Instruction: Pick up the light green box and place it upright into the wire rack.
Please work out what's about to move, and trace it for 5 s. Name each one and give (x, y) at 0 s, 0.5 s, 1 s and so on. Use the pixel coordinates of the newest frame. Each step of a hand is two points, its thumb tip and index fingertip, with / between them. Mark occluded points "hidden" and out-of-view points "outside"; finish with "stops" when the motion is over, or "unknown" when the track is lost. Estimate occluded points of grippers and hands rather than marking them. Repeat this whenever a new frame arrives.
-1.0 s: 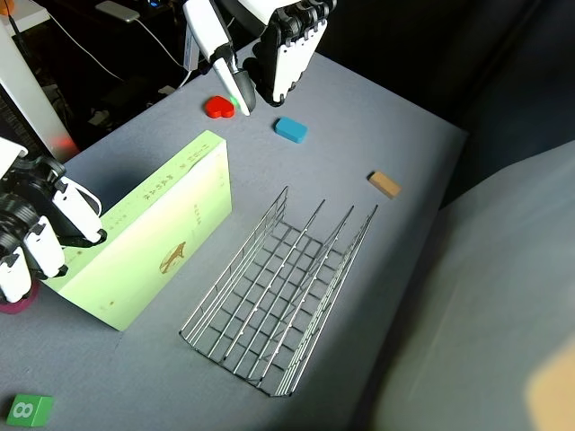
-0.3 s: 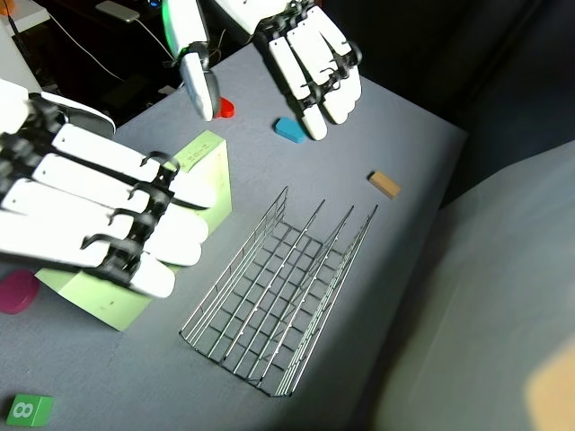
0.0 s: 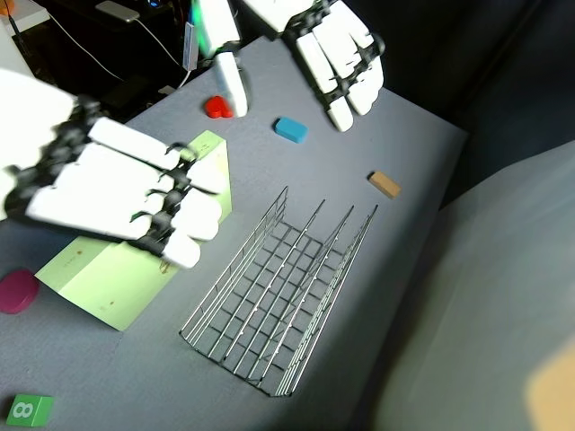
light green box: (144, 229) (144, 229) (144, 229) (142, 229) (136, 231) (133, 227) (152, 205) (198, 185) (243, 186) (252, 198) (258, 228)
left robot hand: (135, 154)/(221, 186) (144, 166)/(239, 187) (147, 176)/(243, 192) (145, 185)/(235, 198) (141, 188)/(211, 197) (138, 182)/(195, 187) (148, 140)/(219, 143) (192, 112)/(273, 112) (228, 124)/(316, 128) (243, 141)/(321, 150) (251, 179)/(321, 188)
right robot hand: (242, 115)/(345, 128) (260, 109)/(357, 122) (279, 100)/(375, 110) (295, 90)/(393, 97) (298, 88)/(393, 94) (301, 86)/(394, 92) (303, 84)/(397, 89) (306, 84)/(397, 90) (307, 83)/(398, 89) (310, 82)/(399, 88) (313, 82)/(402, 86)

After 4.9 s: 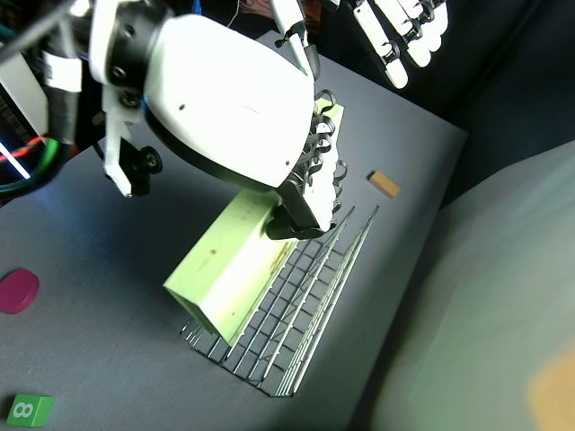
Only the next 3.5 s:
light green box: (259, 223) (257, 248) (258, 254) (258, 256) (257, 253) stops
left robot hand: (252, 172)/(323, 181) (250, 207)/(314, 215) (252, 214)/(311, 224) (252, 216)/(311, 226) (246, 212)/(324, 222) (226, 207)/(329, 216) (150, 217)/(252, 225) (107, 225)/(186, 234)
right robot hand: (313, 82)/(402, 86) (314, 83)/(402, 87) (315, 80)/(402, 84) (291, 88)/(377, 97) (274, 96)/(362, 109) (257, 103)/(348, 119) (236, 107)/(330, 125) (224, 113)/(316, 134)

